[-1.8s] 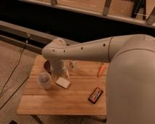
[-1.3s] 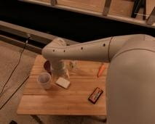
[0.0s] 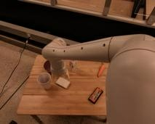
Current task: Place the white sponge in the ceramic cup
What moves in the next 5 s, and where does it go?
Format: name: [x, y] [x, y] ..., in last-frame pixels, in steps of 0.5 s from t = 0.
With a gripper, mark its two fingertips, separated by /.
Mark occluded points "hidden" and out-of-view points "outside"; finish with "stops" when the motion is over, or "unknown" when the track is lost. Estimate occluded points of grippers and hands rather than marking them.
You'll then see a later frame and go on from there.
robot's right gripper: [54, 81]/[69, 80] [54, 81]/[69, 80] [54, 82]/[69, 80] [57, 86]/[70, 80] [58, 85]/[69, 78] [59, 84]/[68, 76] [58, 84]/[66, 76] [56, 85]/[64, 77] [56, 86]/[64, 78] [58, 86]/[64, 79] [61, 83]/[62, 82]

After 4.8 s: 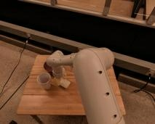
white sponge: [64, 83] [65, 79] [67, 76] [62, 70] [56, 64] [51, 64] [46, 66] [43, 71] [44, 73] [43, 73] [43, 74]
robot's right gripper: [60, 84]/[63, 81] [62, 80]/[63, 80] [65, 75]/[65, 74] [60, 67]/[61, 66] [52, 61]/[53, 60] [46, 60]/[46, 59] [41, 63]/[41, 62] [37, 68]/[38, 67] [39, 69]/[39, 68] [38, 70]/[39, 69] [37, 71]/[37, 70]

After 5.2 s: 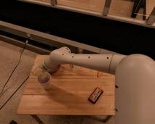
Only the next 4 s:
white sponge: [43, 75] [43, 76] [42, 76] [43, 77] [44, 77] [44, 78] stops
robot's right gripper: [37, 72]/[37, 71] [37, 74]/[38, 73] [36, 75]/[37, 73] [34, 79]/[39, 69] [35, 80]/[42, 68] [35, 81]/[42, 69] [36, 79]/[43, 67] [42, 75]/[51, 65] [51, 72]/[62, 62]

